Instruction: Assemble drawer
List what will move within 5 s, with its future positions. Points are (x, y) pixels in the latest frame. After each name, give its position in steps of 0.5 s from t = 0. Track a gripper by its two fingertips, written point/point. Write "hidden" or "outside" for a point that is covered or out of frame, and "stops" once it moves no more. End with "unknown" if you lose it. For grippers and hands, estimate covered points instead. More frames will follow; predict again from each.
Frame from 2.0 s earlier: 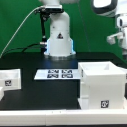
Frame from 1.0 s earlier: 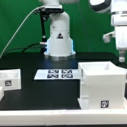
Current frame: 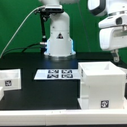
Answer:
white drawer with knob: (121, 75) (121, 75) (121, 75) (121, 75) (121, 75) (121, 75) (121, 75) (120, 74) (117, 73) (107, 72) (92, 70)
gripper: (118, 61)/outside (118, 61)/outside (121, 63)/outside (121, 64)/outside (119, 70)/outside (118, 77)/outside (123, 77)/outside (125, 76)/(126, 76) (122, 73)/(123, 73) (107, 66)/(108, 66) (100, 65)/(101, 64)

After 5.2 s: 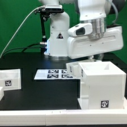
white drawer with knob: (87, 69) (72, 71) (61, 74) (58, 78) (57, 82) (56, 87) (56, 91) (62, 95) (69, 99) (73, 99) (73, 99)
gripper: (95, 66)/(96, 66) (76, 68)/(77, 68) (66, 70)/(66, 70) (66, 73)/(66, 73) (55, 77)/(55, 77) (52, 80)/(52, 79) (55, 84)/(55, 84) (67, 92)/(67, 92) (68, 93)/(68, 93) (76, 94)/(76, 94) (75, 94)/(75, 94)

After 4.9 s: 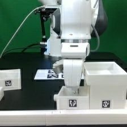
white drawer with knob: (73, 99) (73, 99) (72, 99) (73, 99) (72, 99) (73, 99) (72, 99) (68, 100) (66, 100) (70, 99) (71, 99)
gripper: (75, 94)/(75, 94) (70, 94)/(70, 93) (69, 94)/(69, 93) (73, 94)/(73, 94) (70, 94)/(70, 93) (71, 94)/(71, 93) (73, 93)/(73, 93) (71, 93)/(71, 93) (66, 93)/(66, 92) (70, 91)/(70, 91) (70, 92)/(70, 92)

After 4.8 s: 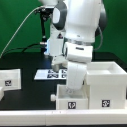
white drawer with knob: (71, 100) (71, 99) (70, 98) (68, 100) (67, 101) (67, 101) (67, 101) (68, 100) (69, 97) (68, 98) (67, 99)
gripper: (70, 92)/(70, 92) (69, 91)/(69, 91) (70, 91)/(70, 91) (70, 92)/(70, 91) (60, 93)/(60, 84) (59, 94)/(60, 83) (59, 90)/(59, 86) (59, 88)/(59, 88) (63, 84)/(63, 83) (64, 87)/(64, 86) (63, 87)/(63, 86)

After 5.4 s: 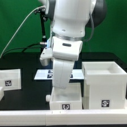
white drawer with knob: (66, 100) (66, 100) (66, 101) (66, 101) (68, 101) (70, 101) (71, 99) (72, 96) (71, 97) (67, 98) (63, 98)
gripper: (59, 86)/(60, 86) (60, 87)/(60, 86) (60, 87)/(60, 87) (60, 87)/(60, 87) (59, 87)/(59, 87) (63, 88)/(63, 88) (62, 85)/(62, 85) (62, 85)/(62, 85) (65, 85)/(65, 84) (62, 85)/(62, 85) (57, 85)/(57, 84)

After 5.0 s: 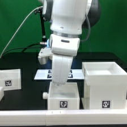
white drawer with knob: (63, 98) (66, 97) (68, 97) (72, 97) (74, 99) (76, 99) (78, 100) (80, 100) (80, 100) (83, 99) (94, 98)
white drawer housing: (105, 87) (105, 87) (105, 87) (105, 86) (104, 86) (104, 85) (104, 85) (104, 85) (104, 85) (105, 85) (107, 84)
gripper: (57, 85)/(57, 84) (58, 84)/(58, 84) (60, 85)/(60, 84) (66, 85)/(66, 85) (67, 87)/(67, 87) (68, 87)/(68, 87) (72, 88)/(72, 87) (71, 87)/(70, 80) (54, 87)/(55, 78) (60, 95)/(61, 84) (73, 93)/(73, 83)

